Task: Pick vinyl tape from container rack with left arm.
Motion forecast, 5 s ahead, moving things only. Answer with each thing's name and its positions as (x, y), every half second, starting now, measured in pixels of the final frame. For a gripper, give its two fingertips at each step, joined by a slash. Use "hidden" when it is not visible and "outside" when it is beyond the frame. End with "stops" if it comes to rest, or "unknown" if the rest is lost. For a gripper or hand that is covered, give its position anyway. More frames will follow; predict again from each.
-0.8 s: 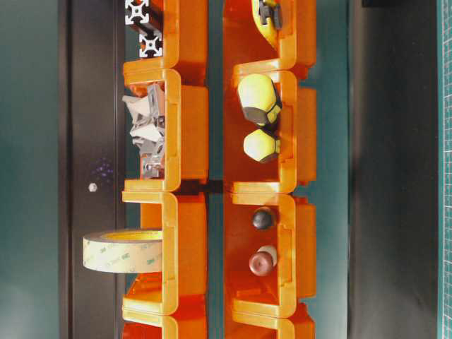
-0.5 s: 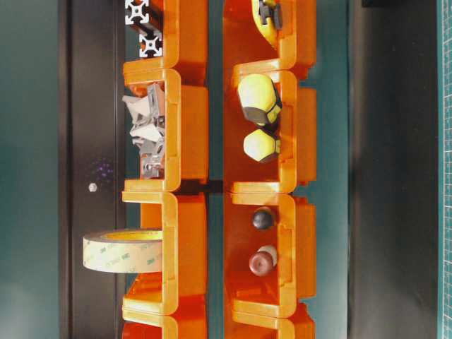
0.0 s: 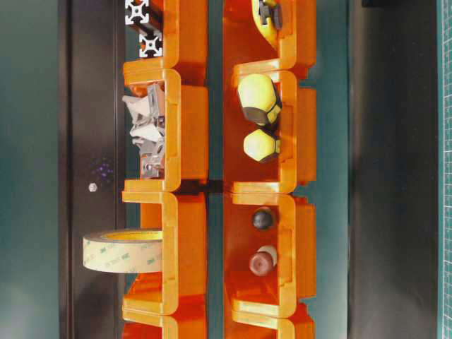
red vinyl tape roll: (146, 333) (146, 333) (146, 333) (146, 333) (146, 333) (126, 332) (50, 329) (54, 304) (146, 262) (234, 237) (314, 243)
black robot gripper: outside outside outside outside outside outside outside outside outside (249, 255)/(218, 236) (325, 264)/(305, 245)

